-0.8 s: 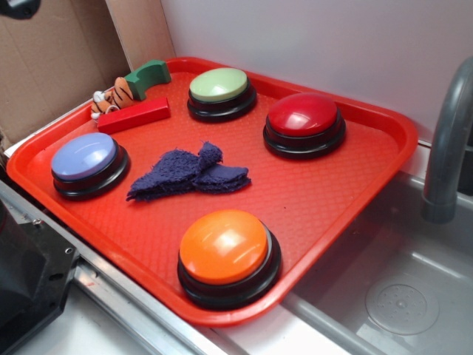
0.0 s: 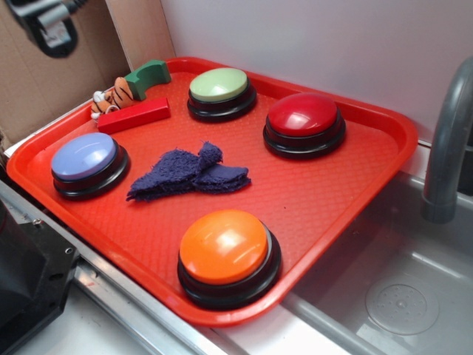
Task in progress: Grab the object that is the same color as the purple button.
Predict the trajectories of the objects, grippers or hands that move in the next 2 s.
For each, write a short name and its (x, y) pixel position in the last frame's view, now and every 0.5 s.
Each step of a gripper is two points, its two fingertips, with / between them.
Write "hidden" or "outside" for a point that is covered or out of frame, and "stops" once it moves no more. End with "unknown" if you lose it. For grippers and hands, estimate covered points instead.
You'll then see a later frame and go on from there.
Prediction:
robot's right gripper: (56, 37)/(77, 54) (151, 77)/(150, 109) (192, 133)/(188, 169) (204, 148)/(200, 183) (211, 162)/(204, 195)

